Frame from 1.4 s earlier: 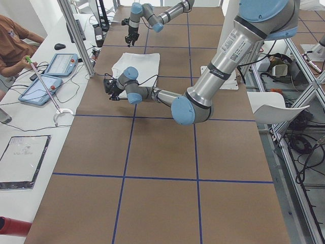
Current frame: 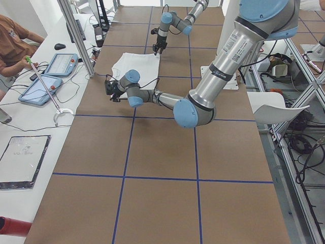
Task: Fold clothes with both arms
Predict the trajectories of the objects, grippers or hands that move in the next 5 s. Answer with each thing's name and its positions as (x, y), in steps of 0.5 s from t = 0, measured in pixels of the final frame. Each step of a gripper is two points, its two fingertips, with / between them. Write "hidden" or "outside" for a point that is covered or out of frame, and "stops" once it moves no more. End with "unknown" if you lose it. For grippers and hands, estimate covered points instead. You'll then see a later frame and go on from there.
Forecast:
white cloth: (136, 75) (136, 75) (136, 75) (139, 74) (148, 71) (160, 69) (172, 66) (172, 66) (172, 66) (172, 66) (167, 68)
robot's left gripper: (111, 100)/(110, 95) (111, 100)/(110, 95) (111, 100)/(110, 95) (111, 99)/(110, 95) (118, 95)/(117, 90) (142, 88)/(140, 83) (160, 85)/(157, 79) (171, 88)/(167, 82) (172, 89)/(169, 84) (170, 90)/(168, 86) (156, 91)/(155, 90)
robot's right gripper: (155, 56)/(160, 54) (156, 56)/(160, 55) (158, 56)/(159, 56) (160, 54)/(160, 54) (179, 51)/(179, 51) (201, 50)/(201, 50) (202, 50)/(206, 47) (182, 45)/(190, 41) (174, 44)/(182, 41) stops

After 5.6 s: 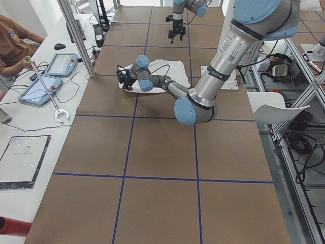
white cloth: (155, 77) (152, 78) (149, 79) (147, 80) (147, 80) (147, 80) (147, 80) (149, 79) stops
robot's left gripper: (119, 88)/(119, 88) (114, 89)/(113, 84) (116, 86)/(115, 80) (117, 84)/(115, 79) (117, 84)/(115, 79) (117, 84)/(115, 79) (117, 84)/(115, 79) (127, 82)/(126, 76) (160, 85)/(158, 80) (175, 90)/(172, 85) (180, 92)/(177, 87)
robot's right gripper: (172, 44)/(180, 41) (168, 48)/(177, 45) (173, 57)/(181, 54) (174, 64)/(182, 61) (173, 68)/(180, 65) (173, 68)/(180, 66) (175, 68)/(177, 68) (177, 65)/(178, 65) (180, 64)/(181, 64) stops

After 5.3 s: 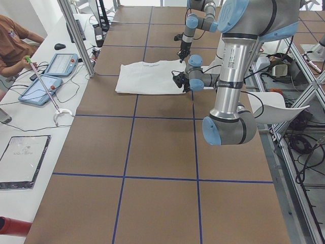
white cloth: (151, 78) (151, 78) (151, 78) (153, 78) (157, 77) (162, 76) (160, 76) (153, 76) (151, 76) (148, 77) (146, 77)
robot's left gripper: (183, 92)/(180, 87) (188, 93)/(184, 88) (187, 92)/(186, 90) (188, 88)/(188, 88) (199, 80)/(199, 79) (197, 74)/(197, 74) (182, 70)/(182, 70) (161, 70)/(161, 70) (145, 78)/(145, 77) (131, 86)/(131, 85) (120, 93)/(119, 85)
robot's right gripper: (181, 63)/(181, 63) (181, 63)/(181, 63) (181, 63)/(181, 63) (182, 62)/(182, 62) (189, 60)/(190, 60) (188, 54)/(188, 54) (172, 52)/(172, 52) (152, 53)/(153, 53) (138, 59)/(139, 58) (132, 63)/(133, 63) (121, 51)/(127, 49)

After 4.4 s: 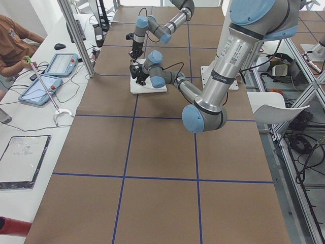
robot's left gripper: (134, 85)/(133, 84) (121, 93)/(120, 85) (114, 101)/(114, 92) (100, 126)/(107, 114) (98, 142)/(109, 130) (104, 142)/(114, 128) (117, 157)/(125, 141) (130, 157)/(137, 141) (121, 149)/(129, 133) (120, 147)/(129, 131) (120, 145)/(129, 129)
robot's right gripper: (133, 63)/(133, 63) (122, 53)/(127, 51) (122, 40)/(127, 36) (130, 21)/(133, 17) (140, 10)/(141, 5) (146, 8)/(146, 3) (151, 8)/(152, 4) (157, 8)/(157, 4) (155, 7)/(155, 3) stops

